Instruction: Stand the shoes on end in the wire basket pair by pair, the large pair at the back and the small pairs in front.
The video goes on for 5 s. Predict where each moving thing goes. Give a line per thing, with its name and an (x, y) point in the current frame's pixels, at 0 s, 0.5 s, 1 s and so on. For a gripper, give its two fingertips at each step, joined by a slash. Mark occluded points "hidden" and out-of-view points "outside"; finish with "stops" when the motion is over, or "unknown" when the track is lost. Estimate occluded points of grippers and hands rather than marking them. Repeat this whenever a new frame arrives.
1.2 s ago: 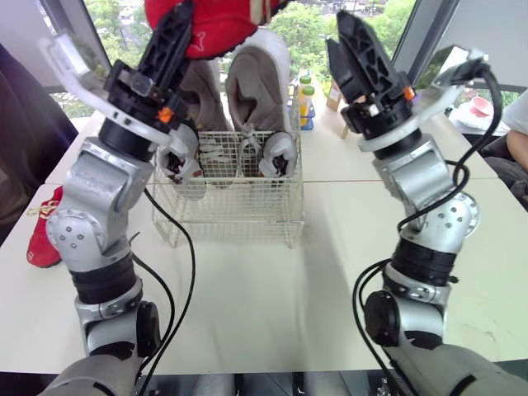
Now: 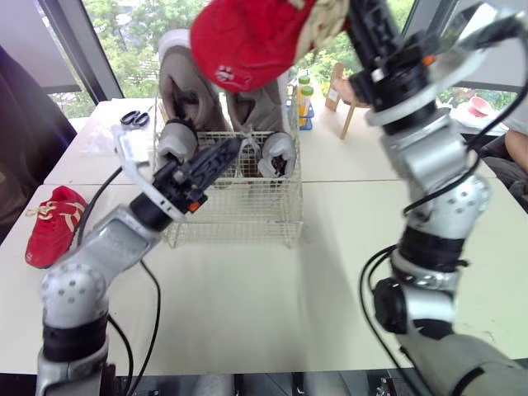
small red shoe with cream laces: (276, 28) (290, 143) (274, 200) (279, 198) (279, 198) (279, 198) (279, 198) (280, 198) (282, 197) stops
small red shoe with cream laces: (55, 227) (55, 227) (55, 227) (55, 227) (55, 227) (53, 226) (54, 225) (82, 207) (126, 180) (169, 153) (196, 167)
left gripper: (229, 139)/(243, 138) (190, 206)/(214, 207) (186, 206)/(212, 211) (173, 215)/(199, 220) (106, 191)/(115, 196) (84, 188)/(87, 193) (85, 196)/(89, 199) (101, 179)/(106, 179) (130, 147)/(136, 145) (159, 115)/(167, 111) (207, 141)/(216, 138)
right gripper: (337, 0)/(349, 0) (299, 99)/(287, 118) (285, 165)/(281, 191) (303, 130)/(304, 171) (284, 154)/(295, 203) (282, 144)/(290, 199) (289, 123)/(290, 176) (292, 123)/(292, 170) (293, 133)/(296, 173) (295, 142)/(299, 177) (304, 141)/(304, 175)

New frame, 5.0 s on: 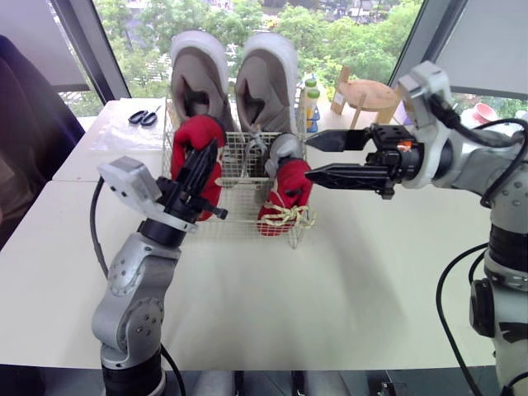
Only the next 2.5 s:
small red shoe with cream laces: (196, 167) (196, 155) (192, 180) (189, 196) stops
left gripper: (207, 141)/(216, 138) (202, 120)/(211, 116) (194, 160)/(203, 157) (187, 209)/(202, 208) (176, 258)/(198, 263) (163, 274)/(185, 284)
right gripper: (304, 141)/(304, 175) (306, 141)/(305, 172) (307, 150)/(308, 181) (310, 160)/(311, 190) (321, 187)/(320, 216) (332, 215)/(330, 246)

